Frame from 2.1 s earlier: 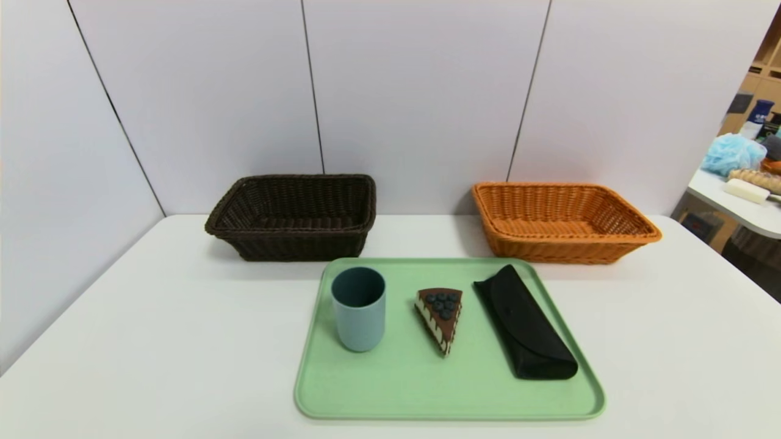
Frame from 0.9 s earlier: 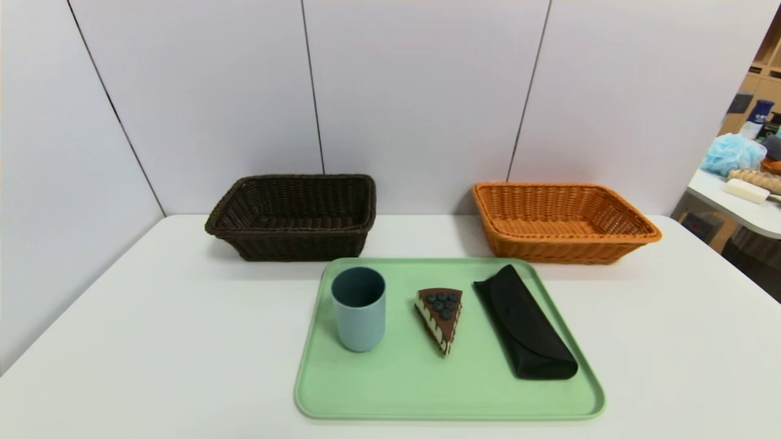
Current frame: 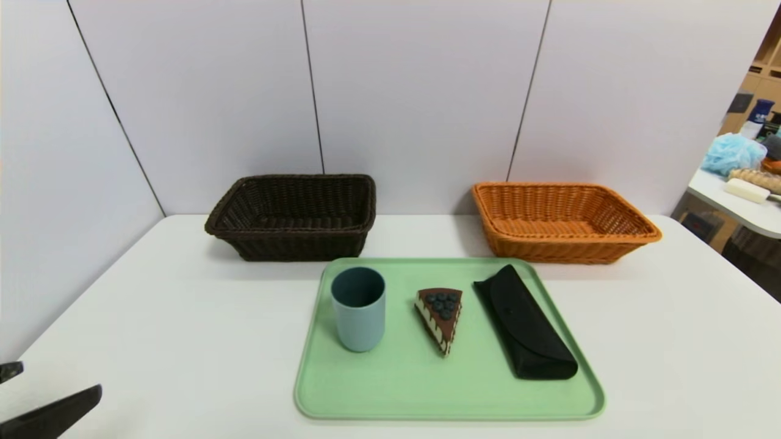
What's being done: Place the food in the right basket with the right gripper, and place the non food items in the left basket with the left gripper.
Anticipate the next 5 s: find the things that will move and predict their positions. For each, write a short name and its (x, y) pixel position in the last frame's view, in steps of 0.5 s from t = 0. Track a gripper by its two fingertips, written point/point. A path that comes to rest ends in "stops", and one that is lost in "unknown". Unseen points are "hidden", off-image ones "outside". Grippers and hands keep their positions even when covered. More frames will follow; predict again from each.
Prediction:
blue-grey cup: (359, 310) (359, 310) (359, 310) (359, 310) (359, 310) (363, 311) (364, 311) (366, 312) (365, 303) (346, 236) (316, 185)
robot's left gripper: (23, 368)/(99, 384) (148, 313)/(195, 347) (249, 299)/(279, 352) (295, 315)/(317, 374) (324, 304)/(347, 360) (359, 290)/(382, 341) (366, 291)/(390, 341) (374, 291)/(391, 323) (375, 284)/(392, 315) (353, 213)/(373, 237) (314, 165)/(335, 179)
robot's right gripper: outside (686, 382)/(754, 356) (621, 325)/(682, 304) (590, 315)/(644, 288) (580, 325)/(629, 293) (580, 325)/(629, 293) (581, 325)/(631, 293) stops

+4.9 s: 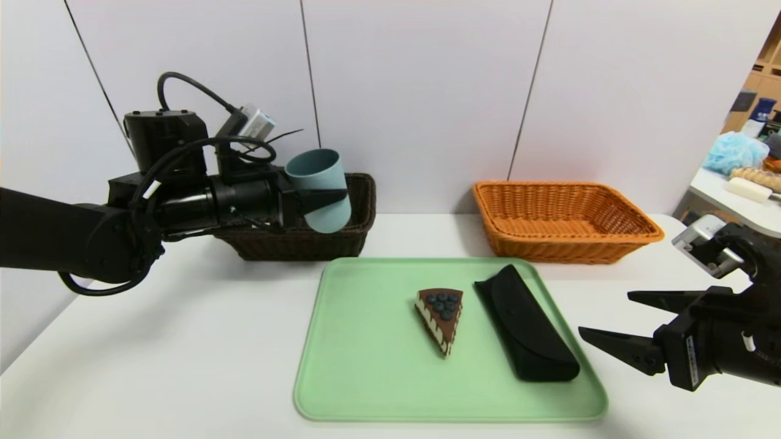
blue-grey cup: (320, 190) (306, 170) (301, 174) (301, 181) (303, 188) (304, 196) (305, 202) stops
robot's left gripper: (323, 175)/(344, 190) (307, 157)/(327, 168) (300, 162)/(320, 171) (301, 171)/(321, 179) (304, 178)/(323, 186) (303, 182)/(327, 193) (298, 182)/(325, 195) (283, 152)/(315, 168) (274, 174)/(308, 191) (282, 266)/(315, 293) (278, 301)/(309, 343)
robot's right gripper: (586, 324)/(636, 292) (588, 324)/(638, 293) (589, 328)/(640, 297) (590, 326)/(641, 297) (591, 326)/(642, 297) (592, 325)/(643, 296) (592, 324)/(643, 295) (595, 320)/(647, 292) (604, 316)/(657, 287) (593, 302)/(642, 271) (540, 282)/(583, 254)

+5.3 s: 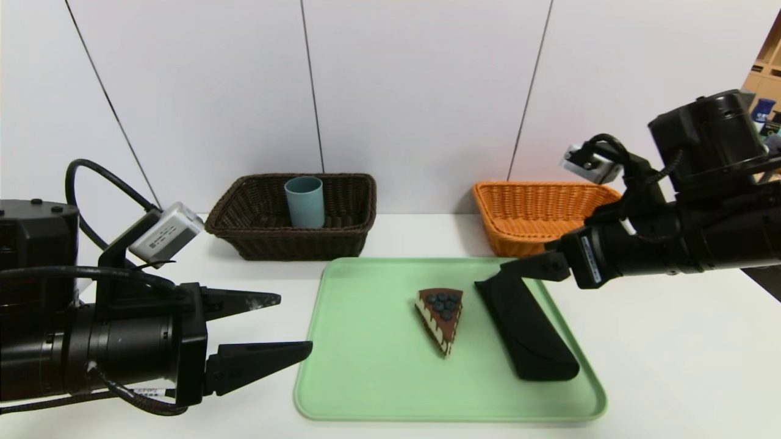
chocolate cake slice: (439, 318) (439, 318) (439, 318) (439, 318) (439, 318) (439, 318) (448, 293) (462, 256) (475, 218) (517, 184) (534, 180)
robot's right gripper: (507, 263)/(552, 241) (464, 256)/(520, 240) (441, 275)/(504, 269) (423, 299)/(487, 291) (417, 314)/(479, 305) (413, 310)/(474, 304) (434, 306)/(462, 303) (435, 287)/(458, 286) (467, 212)/(491, 212) (518, 170)/(539, 173) (534, 170)/(554, 174)

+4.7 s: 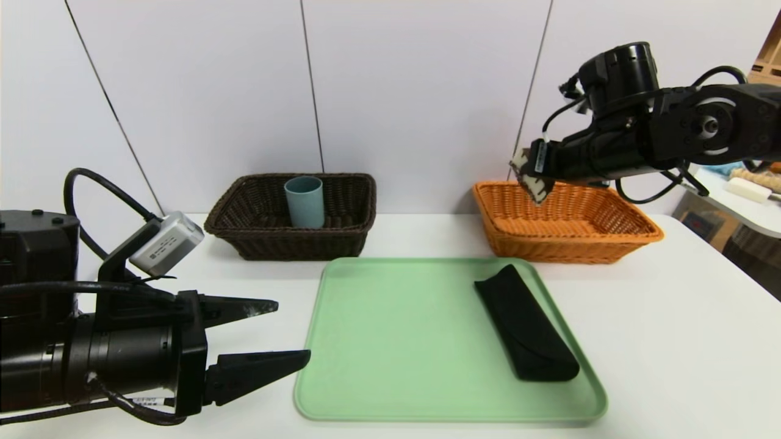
chocolate cake slice: (533, 174) (536, 185) (541, 197) (547, 209) (553, 221) (553, 221) (553, 221) (553, 221) (553, 221) (553, 221) hidden
robot's left gripper: (275, 309)/(307, 352) (274, 312)/(306, 356) (274, 315)/(306, 359) (273, 318)/(305, 363) (272, 318)/(304, 364) (268, 316)/(299, 364) (257, 311)/(287, 365) (246, 321)/(273, 382) (239, 326)/(265, 391) (242, 332)/(268, 399) (243, 345)/(276, 410)
robot's right gripper: (531, 166)/(552, 169) (536, 178)/(555, 181) (547, 196)/(566, 200) (550, 207)/(576, 212) (543, 205)/(584, 213) (542, 182)/(590, 192) (526, 188)/(584, 195) (520, 237)/(587, 232) (540, 307)/(607, 287) (523, 330)/(585, 306) (505, 331)/(564, 308)

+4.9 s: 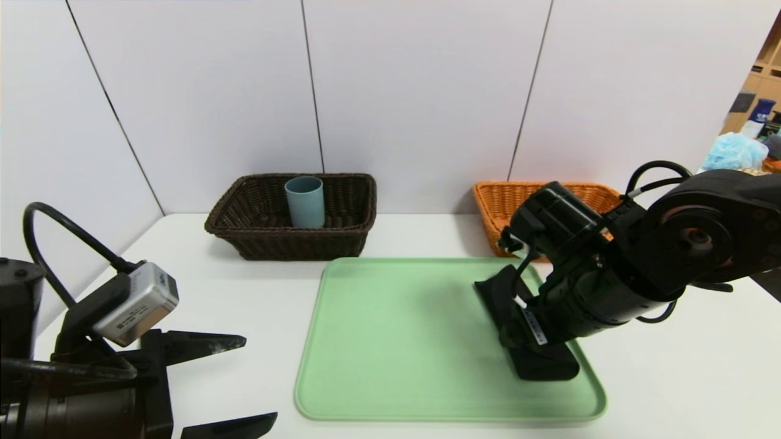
black glasses case: (526, 324) (526, 324) (526, 323) (528, 321) (535, 309) (506, 266) (475, 224) (424, 184) (377, 151) (350, 147) (337, 163)
robot's left gripper: (242, 344)/(274, 412) (246, 348)/(280, 410) (247, 349)/(280, 412) (245, 350)/(278, 413) (242, 349)/(275, 413) (240, 350)/(273, 415) (236, 347)/(270, 413) (232, 354)/(264, 425) (225, 358)/(258, 431) (222, 360)/(255, 433) (220, 360)/(253, 434)
robot's right gripper: (509, 333)/(568, 309) (496, 330)/(552, 307) (510, 328)/(538, 317) (511, 326)/(537, 316) (522, 305)/(535, 301) (515, 282)/(527, 279) (471, 218)/(483, 217) (424, 169)/(434, 167) (378, 154)/(388, 152) (351, 142)/(361, 141) (336, 171)/(345, 169)

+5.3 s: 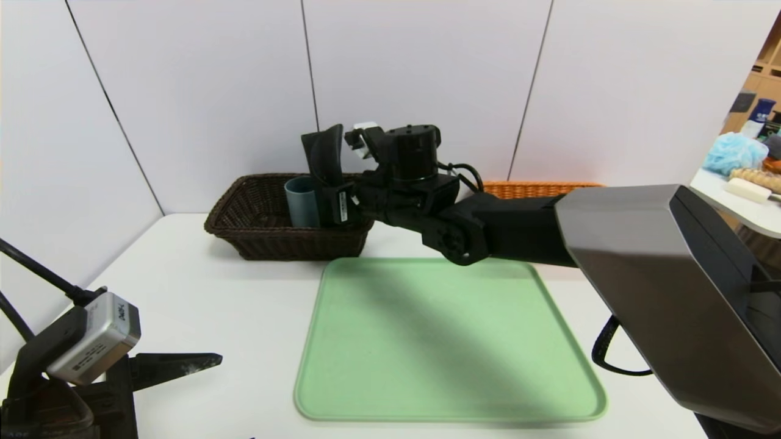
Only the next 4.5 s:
black glasses case: (330, 177) (328, 175) (326, 170) (325, 172) (327, 176) (324, 183) (318, 192) (313, 201) stops
robot's left gripper: (219, 362)/(251, 437) (217, 363)/(249, 438) (217, 361)/(249, 437) (217, 362)/(250, 437) (217, 362)/(250, 437) (218, 362)/(250, 437) (218, 361)/(250, 437) (217, 359)/(250, 434) (209, 340)/(245, 408) (187, 315)/(229, 369)
robot's right gripper: (330, 182)/(339, 179) (332, 183)/(340, 181) (328, 176)/(336, 173) (333, 172)/(341, 169) (333, 181)/(341, 177) (335, 180)/(342, 177) (334, 180)/(345, 175) (324, 178)/(355, 164) (336, 152)/(375, 138) (404, 122)/(450, 116)

